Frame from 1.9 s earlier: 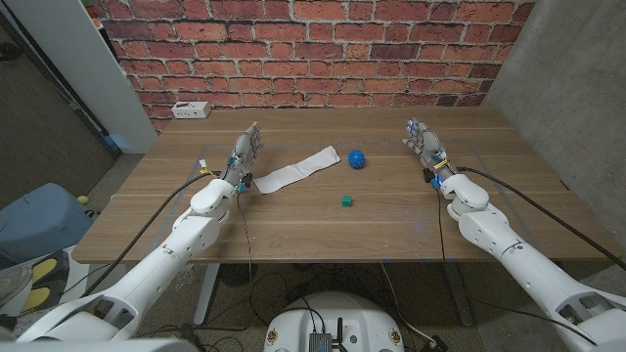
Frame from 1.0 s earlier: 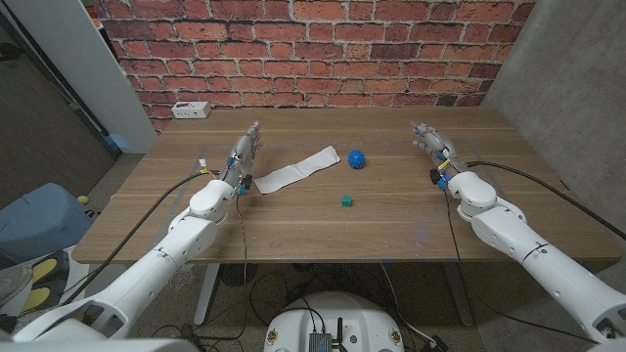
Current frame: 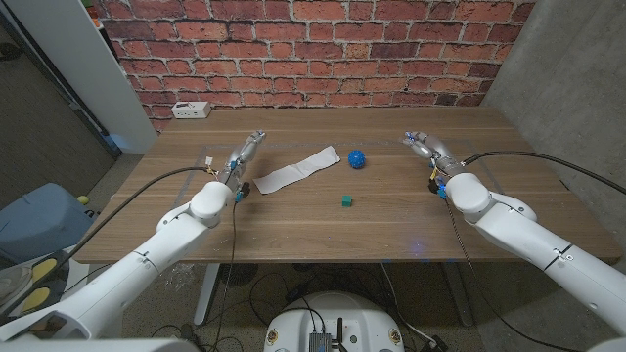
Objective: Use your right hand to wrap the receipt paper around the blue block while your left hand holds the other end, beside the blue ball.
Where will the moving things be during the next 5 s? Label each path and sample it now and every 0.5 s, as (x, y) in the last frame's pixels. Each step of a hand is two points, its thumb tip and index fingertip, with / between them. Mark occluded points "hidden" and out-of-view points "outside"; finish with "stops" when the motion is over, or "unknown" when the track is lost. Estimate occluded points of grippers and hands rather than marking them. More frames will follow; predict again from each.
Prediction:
left robot hand: (256, 141)/(263, 133) (257, 145)/(264, 137) (257, 149)/(265, 141) (255, 153)/(264, 144) (254, 155)/(263, 146) (253, 156)/(262, 147) (252, 157)/(261, 148) (250, 158)/(259, 149) stops
right robot hand: (404, 141)/(406, 134) (398, 148)/(402, 139) (391, 155)/(395, 144) (383, 164)/(387, 149) (374, 170)/(377, 154) (367, 177)/(366, 159) (359, 184)/(357, 166) (352, 192)/(350, 174) (348, 197)/(347, 179) (345, 202)/(344, 184) (347, 205)/(346, 191)

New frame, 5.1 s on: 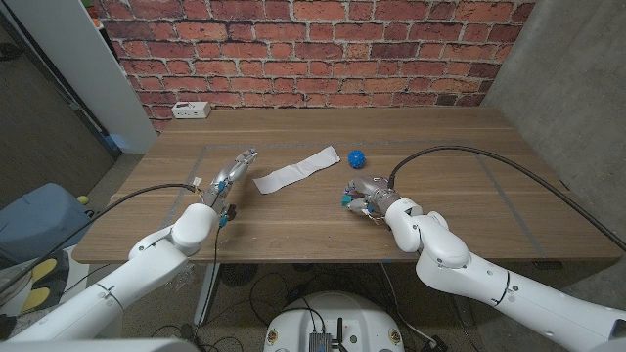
small teal block: (346, 200) (344, 201) (339, 199) (331, 191) (321, 184) (312, 176) (303, 170) (296, 167) (292, 165) stops
right robot hand: (348, 205)/(346, 193) (343, 207)/(345, 197) (337, 204)/(341, 194) (328, 196)/(332, 187) (318, 189)/(322, 179) (309, 181)/(313, 171) (300, 175)/(304, 165) (293, 171)/(297, 162) stops

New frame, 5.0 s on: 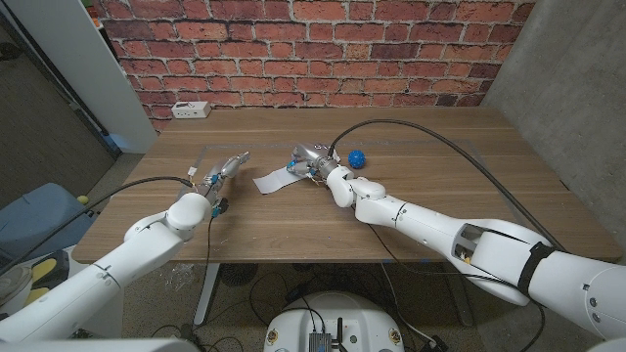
right robot hand: (289, 169)/(292, 160) (291, 172)/(293, 162) (292, 168)/(293, 161) (301, 158)/(301, 151) (312, 151)/(314, 142) (322, 149)/(328, 138) (325, 150)/(333, 144) (327, 153)/(334, 148) (330, 156)/(334, 150) (333, 156)/(335, 149) (336, 150)/(338, 143)

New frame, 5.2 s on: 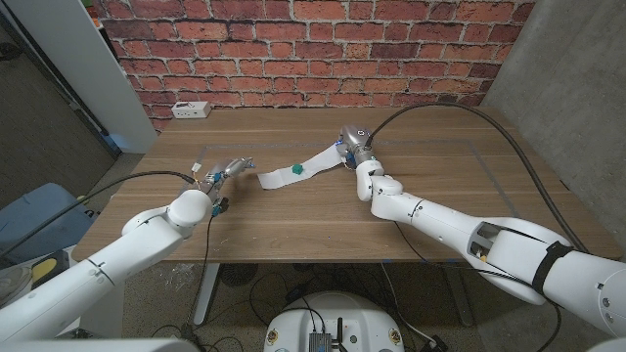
white receipt paper: (302, 168) (303, 168) (302, 167) (299, 168) (295, 169) (292, 171) (291, 172) (284, 180) (278, 187) (279, 183) (283, 173)
small teal block: (297, 169) (298, 169) (297, 169) (295, 170) (294, 171) (293, 171) (293, 171) (286, 178) (279, 185) (278, 185) (281, 178)
left robot hand: (247, 163)/(255, 166) (256, 170)/(258, 172) (262, 174)/(260, 177) (264, 175)/(261, 178) (263, 175)/(259, 179) (263, 175)/(259, 178) (264, 175)/(260, 178) (265, 175)/(261, 178) (265, 175)/(261, 179) (265, 172)/(262, 176) (263, 167)/(263, 169)
right robot hand: (337, 148)/(339, 141) (334, 146)/(336, 139) (330, 144)/(331, 137) (324, 142)/(325, 136) (318, 141)/(320, 136) (312, 142)/(316, 138) (307, 146)/(312, 141) (299, 153)/(304, 150) (295, 154)/(301, 152) (300, 148)/(304, 144) (305, 139)/(310, 135)

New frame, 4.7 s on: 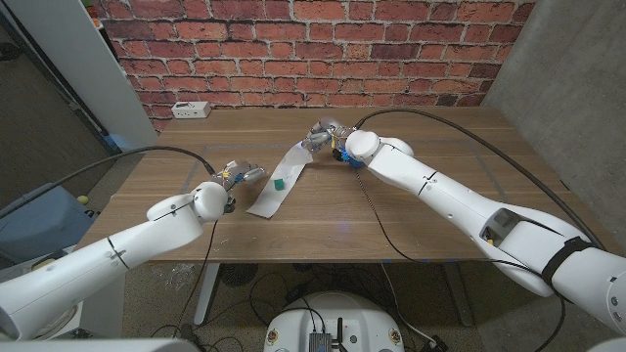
white receipt paper: (281, 180) (285, 169) (290, 161) (292, 159) (291, 160) (290, 162) (288, 165) (287, 168) (289, 169) (291, 171) (294, 172)
small teal block: (279, 184) (283, 174) (288, 166) (289, 163) (289, 162) (289, 162) (289, 162) (289, 162) hidden hidden hidden
right robot hand: (302, 145)/(307, 140) (307, 136)/(312, 131) (312, 130)/(316, 125) (312, 128)/(317, 123) (307, 130)/(311, 125) (299, 135)/(302, 130) (292, 143)/(296, 140) (288, 151)/(294, 151) (288, 156)/(294, 159) (288, 161)/(294, 166) (289, 167)/(296, 173)

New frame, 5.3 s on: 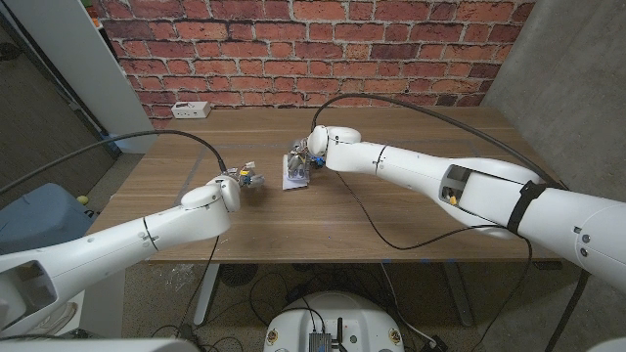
left robot hand: (263, 179)/(259, 181) (263, 173)/(259, 171) (259, 163)/(255, 158) (248, 156)/(246, 149) (245, 152)/(241, 145) stops
right robot hand: (291, 172)/(297, 175) (275, 169)/(292, 175) (273, 171)/(291, 176) (282, 174)/(291, 176) (284, 172)/(288, 176) (289, 175)/(284, 173) (289, 171)/(278, 163) (286, 161)/(273, 150) (285, 158)/(273, 147) (285, 159)/(276, 148) (285, 159)/(278, 150)

